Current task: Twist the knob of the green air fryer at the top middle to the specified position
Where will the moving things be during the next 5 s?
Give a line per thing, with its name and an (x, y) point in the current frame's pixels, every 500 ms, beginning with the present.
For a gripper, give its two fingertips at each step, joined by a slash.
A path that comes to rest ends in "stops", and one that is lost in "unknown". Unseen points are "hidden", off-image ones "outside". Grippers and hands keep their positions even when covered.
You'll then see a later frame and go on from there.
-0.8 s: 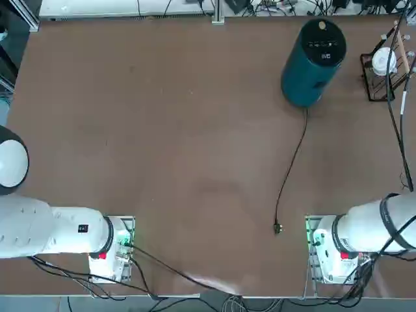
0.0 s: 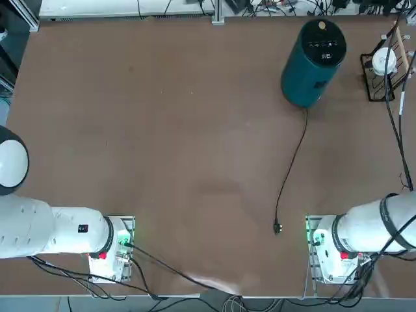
right gripper: (364, 9)/(387, 13) (347, 15)/(368, 19) (332, 20)/(350, 24) (322, 22)/(339, 25) (316, 21)/(333, 25) (316, 22)/(330, 26) (317, 23)/(328, 26) (318, 23)/(326, 26) (319, 23)/(325, 27) (321, 22)/(323, 27) (323, 21)/(321, 28)

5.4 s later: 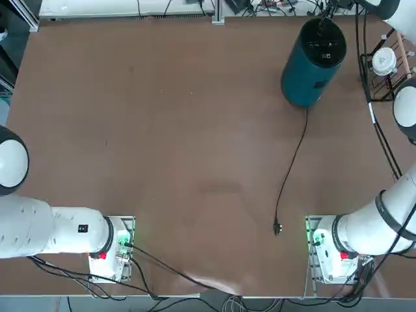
right gripper: (323, 21)/(320, 29) (323, 20)/(319, 27) (322, 19)/(318, 26) (322, 15)/(318, 21) (328, 8)/(324, 15) (333, 6)/(330, 12) outside outside outside outside outside

